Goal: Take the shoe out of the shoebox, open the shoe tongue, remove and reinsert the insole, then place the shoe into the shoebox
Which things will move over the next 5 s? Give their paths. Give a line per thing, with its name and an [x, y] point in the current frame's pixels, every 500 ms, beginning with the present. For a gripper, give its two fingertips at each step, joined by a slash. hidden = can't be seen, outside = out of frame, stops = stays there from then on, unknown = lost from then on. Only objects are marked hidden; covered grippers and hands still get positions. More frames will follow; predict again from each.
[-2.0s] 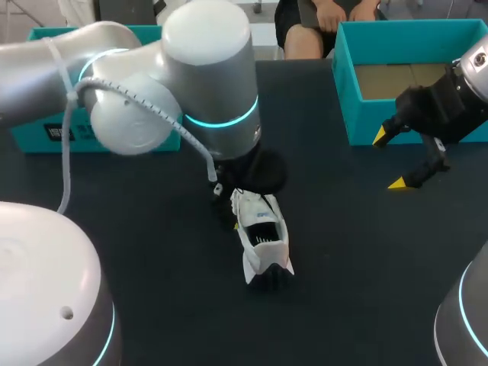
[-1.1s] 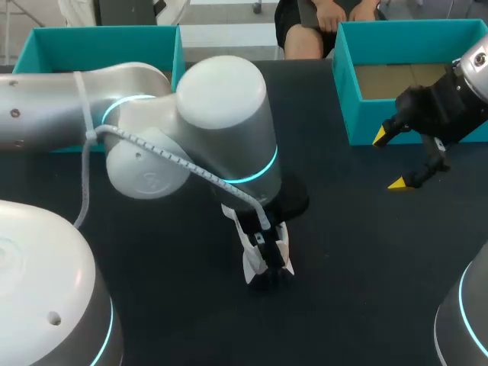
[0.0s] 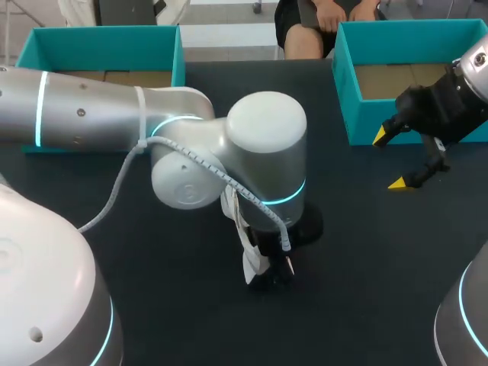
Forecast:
beige sneaker: [256, 227] [255, 224] [255, 195] [236, 167] [218, 140] [193, 113] [144, 92] [96, 71] [73, 58] [51, 33] [39, 18]
robot's left gripper: [272, 264]/[279, 282] [271, 275]/[274, 281] [258, 254]/[259, 260] [252, 220]/[252, 227] [239, 211]/[239, 218] [186, 163]/[185, 168] [121, 136]/[119, 141] [53, 109]/[51, 114] [52, 106]/[49, 111] [20, 73]/[16, 77] outside

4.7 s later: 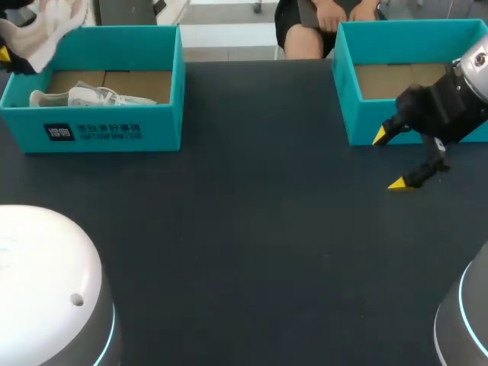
beige sneaker: [42, 23] [37, 15] [32, 7] [41, 5] [56, 9] [65, 17] [81, 27] [88, 44] [94, 56] [101, 60] [105, 65]
robot's left gripper: [10, 60]/[6, 64] [5, 38]/[2, 41] [4, 34]/outside outside outside outside [23, 38]/[16, 38] [30, 53]/[23, 53] [36, 59]/[29, 59] [47, 68]/[41, 67] [54, 77]/[47, 77]

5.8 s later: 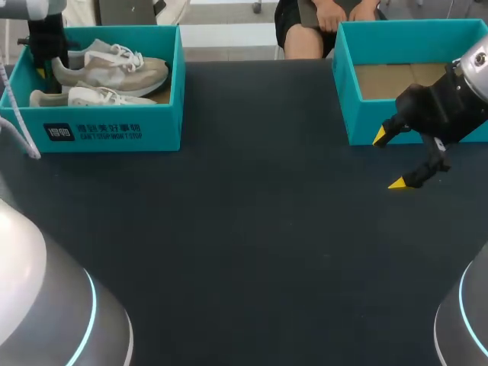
white sneaker with black N logo: [94, 112] [94, 112] [94, 112] [94, 112] [94, 112] [94, 112] [94, 112] [94, 112] [94, 112] [88, 98] [80, 80]
robot's left gripper: [62, 80]/[47, 79] [63, 68]/[43, 67] [66, 59]/[36, 59] [53, 63]/[20, 64] [47, 82]/[9, 82] [44, 89]/[6, 90] [46, 103]/[25, 102] [47, 104]/[21, 103] [55, 113]/[28, 112] [43, 113]/[38, 112] [24, 91]/[20, 90]

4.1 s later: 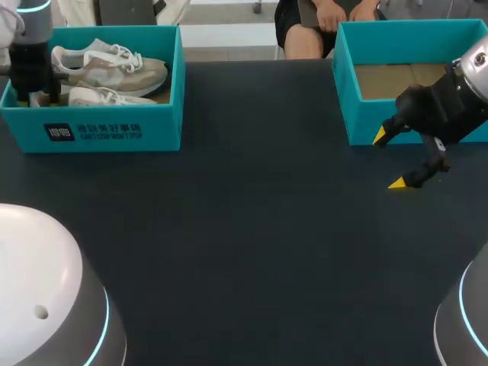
white sneaker with black N logo: [94, 112] [86, 94] [79, 76] [56, 49] [50, 35] [71, 48] [105, 71] [139, 95] [178, 117] [218, 139] [233, 149]
robot's left gripper: [52, 113]/[30, 112] [41, 111]/[36, 111] [19, 85]/[14, 84] outside outside outside [21, 61]/[16, 59] [61, 90]/[56, 88] [98, 111]/[92, 109] [137, 135]/[132, 133] [152, 147]/[147, 145]

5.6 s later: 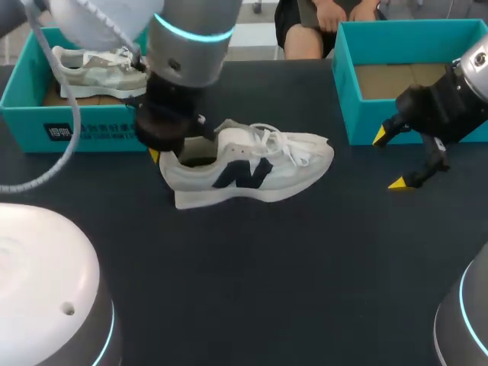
white sneaker with black N logo: [244, 165] [256, 195] [265, 216] [267, 224] stops
robot's left gripper: [163, 163]/[158, 161] [181, 195]/[177, 193] [198, 215]/[194, 213] [201, 222]/[194, 219] [220, 214]/[184, 202] [202, 197]/[157, 197] [188, 187]/[145, 200] [168, 178]/[130, 204] [150, 179]/[123, 212] [142, 180]/[129, 214] [149, 198]/[143, 234]

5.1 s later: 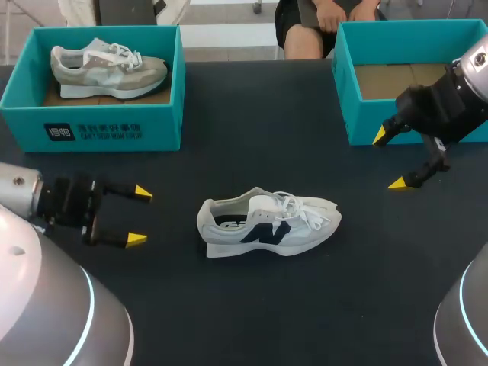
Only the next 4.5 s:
robot's left gripper: [150, 203]/[145, 239] [157, 209]/[156, 245] [161, 210]/[159, 246] [189, 213]/[190, 249] [209, 214]/[211, 249] [220, 216]/[223, 252] [224, 220]/[227, 251] stops
robot's right gripper: [391, 191]/[377, 151] [391, 191]/[377, 151] [391, 191]/[377, 151] [391, 191]/[377, 151] [391, 191]/[377, 151] [391, 191]/[377, 151] [391, 191]/[377, 151] [391, 191]/[377, 151] [390, 189]/[377, 149] [343, 174]/[349, 140]

